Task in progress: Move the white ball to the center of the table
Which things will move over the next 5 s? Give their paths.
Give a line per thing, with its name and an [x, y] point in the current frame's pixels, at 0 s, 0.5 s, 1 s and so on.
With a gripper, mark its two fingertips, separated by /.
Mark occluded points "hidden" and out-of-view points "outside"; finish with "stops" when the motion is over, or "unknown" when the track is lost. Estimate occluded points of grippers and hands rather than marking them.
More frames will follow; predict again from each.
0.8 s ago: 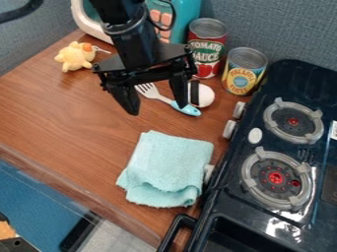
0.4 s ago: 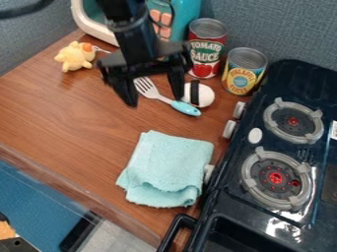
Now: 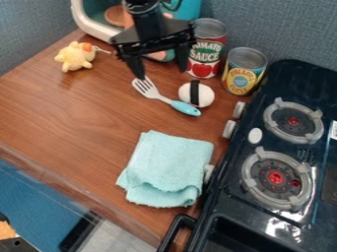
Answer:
white sushi toy with black band: [196, 94] [196, 94] [200, 95] [204, 95] [206, 96] [200, 100] [174, 68] [115, 54] [64, 91] [78, 113] [86, 127]
black robot gripper: [142, 79]/[183, 72] [163, 75]/[200, 70] [179, 87]/[214, 85] [187, 95]/[220, 95] [189, 97]/[221, 97] [184, 100]/[215, 100] [156, 68]/[190, 68] [93, 56]/[132, 51] [42, 95]/[81, 87] [56, 118]/[96, 111] [65, 131]/[105, 125]

